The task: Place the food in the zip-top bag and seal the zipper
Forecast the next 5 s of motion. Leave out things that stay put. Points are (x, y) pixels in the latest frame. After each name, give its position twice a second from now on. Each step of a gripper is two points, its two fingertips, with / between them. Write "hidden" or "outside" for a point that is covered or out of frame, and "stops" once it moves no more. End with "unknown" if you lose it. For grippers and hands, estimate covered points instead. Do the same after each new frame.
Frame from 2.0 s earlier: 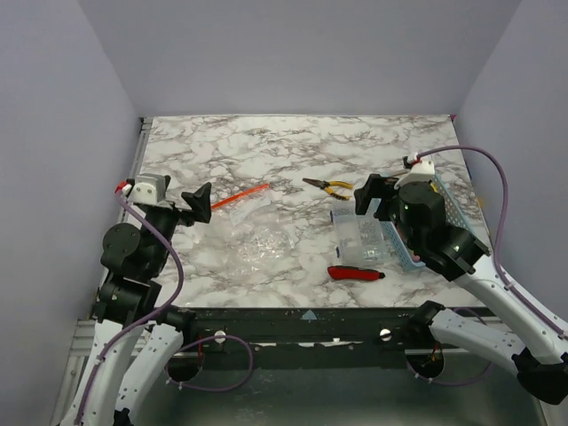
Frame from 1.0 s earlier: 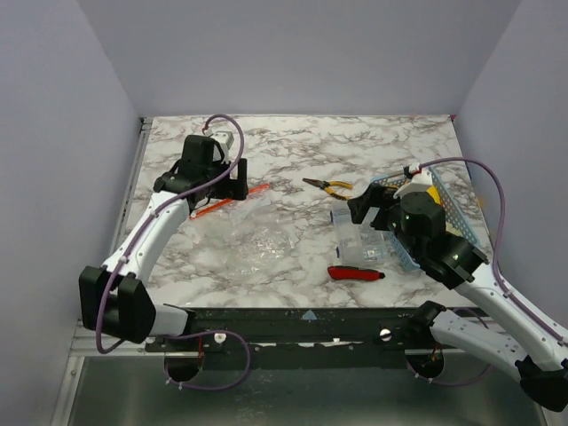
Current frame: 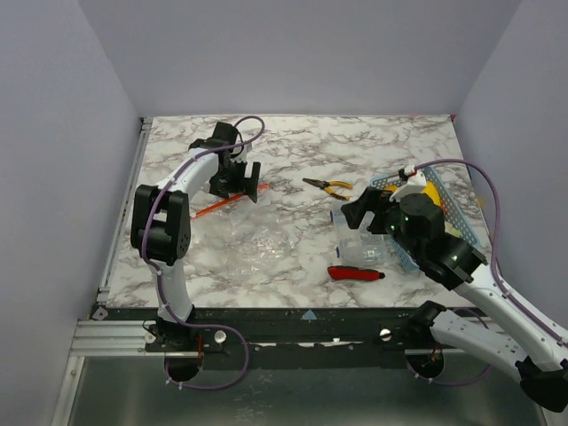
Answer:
clear zip-top bag with orange zipper: (248, 234) (248, 234) (248, 234) (249, 238) (252, 255) (256, 242) (262, 236) (270, 237) (279, 239) stops
robot's left gripper: (229, 198)/(255, 200) (229, 190)/(253, 191) (236, 195)/(261, 191) (241, 223)/(264, 213) (245, 246)/(263, 232) (209, 210)/(236, 208) (174, 217)/(208, 214) (170, 224)/(205, 222) (153, 225)/(190, 219) stops
robot's right gripper: (344, 206)/(372, 208) (341, 209)/(368, 211) (340, 210)/(367, 211) (293, 244)/(316, 241) (282, 269)/(297, 267) (285, 226)/(302, 224) (247, 244)/(271, 238) (286, 275)/(298, 270) (234, 241)/(263, 239) (244, 229)/(263, 230) (254, 238)/(254, 238)

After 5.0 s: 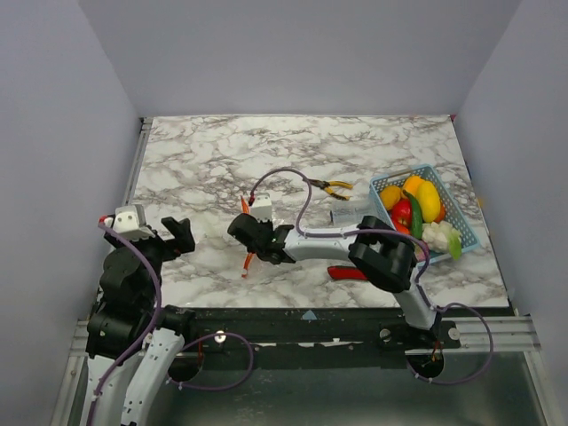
clear zip-top bag with orange zipper: (279, 241) (271, 243) (267, 245) (266, 246) (265, 245) (263, 249) (263, 254) (261, 255) (257, 256) (253, 255) (252, 249)
robot's left gripper: (150, 225)/(186, 218) (203, 226)/(230, 229) (230, 232)/(236, 232) (228, 224)/(232, 223) (230, 221)/(233, 221) (229, 217)/(229, 217) (228, 224)/(228, 224) (227, 225)/(227, 225) (227, 225)/(227, 225) (226, 226)/(226, 226) (221, 229)/(232, 227)
robot's right gripper: (254, 238)/(254, 238) (243, 239)/(243, 239) (240, 248)/(240, 248) (240, 247)/(240, 247) (238, 247)/(238, 247) (233, 229)/(241, 228) (235, 237)/(243, 235) (233, 237)/(242, 235) (227, 239)/(239, 235) (225, 242)/(228, 241) (231, 238)/(231, 238)

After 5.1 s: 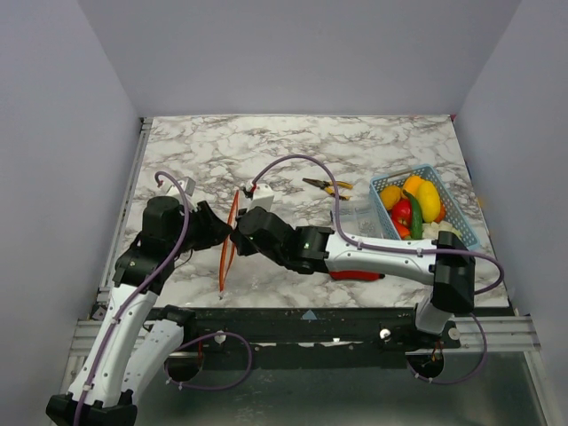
clear zip-top bag with orange zipper: (251, 248) (233, 240) (183, 226) (205, 238) (215, 244) stops
long yellow squash: (429, 201) (429, 201) (429, 201) (429, 201) (429, 201) (429, 201) hidden (446, 201) hidden hidden hidden
robot's left gripper: (221, 229)/(231, 227) (218, 226)/(218, 225) (173, 206)/(174, 206) (229, 230)/(229, 230) (231, 227)/(231, 227) (232, 227)/(232, 227) stops
robot's right gripper: (231, 236)/(231, 236) (229, 224)/(229, 224) (203, 221)/(203, 221) (259, 239)/(260, 239) (261, 230)/(275, 229) (345, 208)/(365, 213) (415, 215)/(427, 225) (415, 218)/(421, 222) (406, 198)/(406, 198) (404, 204)/(414, 212) (408, 211)/(421, 222)

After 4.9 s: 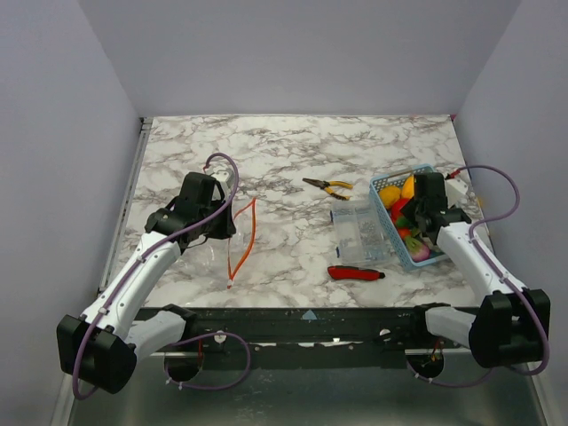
green cucumber: (416, 220) (419, 224) (419, 222) (331, 222) (275, 243) (247, 241) (232, 236) (229, 238) (216, 244) (209, 243) (208, 244)
robot's left gripper: (235, 229)/(235, 229) (235, 229)/(235, 229) (235, 229)/(235, 229) (235, 229)/(235, 229) (226, 223)/(226, 223) (225, 222)/(225, 222) (228, 223)/(228, 223) stops
robot's right gripper: (410, 210)/(421, 220) (412, 216)/(418, 222) (415, 211)/(420, 216) (337, 206)/(339, 208) (279, 255)/(280, 259) (250, 243)/(251, 249) (229, 230)/(230, 235) (226, 231)/(230, 235) (227, 235)/(235, 238) (254, 228)/(266, 228) (372, 199)/(391, 209)

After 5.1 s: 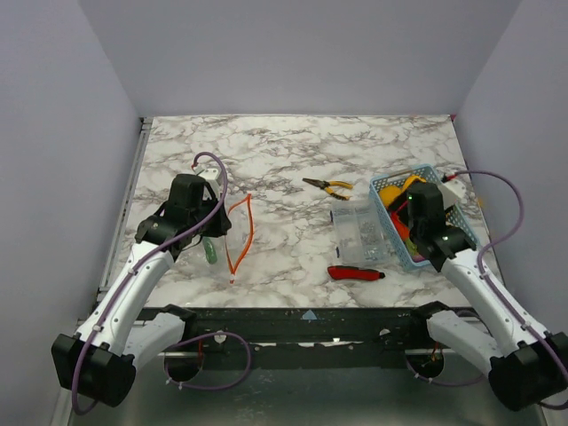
long yellow squash: (441, 203) hidden (439, 203) (438, 202) (371, 209) (307, 219) (262, 247) (245, 231) (240, 225) (238, 222) (235, 227)
robot's right gripper: (397, 198)/(415, 212) (425, 193)/(446, 216) (430, 195)/(454, 211) (436, 198)/(449, 206) (405, 167)/(420, 175) (297, 223)/(303, 223) (253, 245)/(260, 247) (240, 234)/(247, 241) (233, 224)/(240, 231) (230, 218)/(238, 224) (229, 220)/(242, 227)

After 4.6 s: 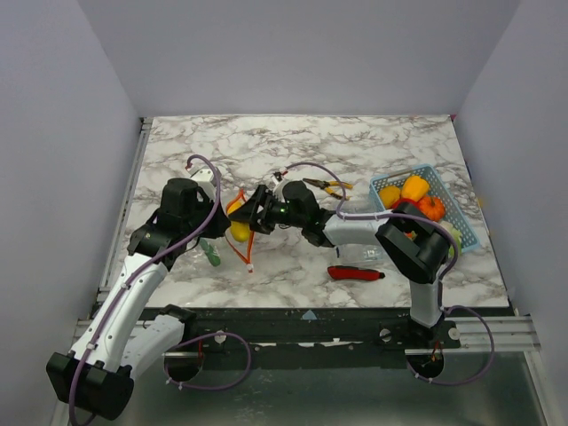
green cucumber: (206, 248) (206, 249) (198, 252) (185, 256) stops
long yellow squash: (238, 222) (234, 229) (219, 239) (201, 250) stops
orange carrot: (402, 231) hidden hidden hidden (402, 231) (400, 230) (397, 229) (395, 228) (403, 215) (411, 210) (412, 214)
robot's right gripper: (229, 219)/(239, 226) (230, 220)/(243, 227) (239, 222)/(250, 226) (265, 209)/(283, 210) (374, 191)/(401, 206) (402, 216)/(421, 234) (397, 227)/(408, 239) (400, 228)/(407, 235) (412, 217)/(419, 224) (420, 213)/(427, 220) (416, 218)/(425, 225)

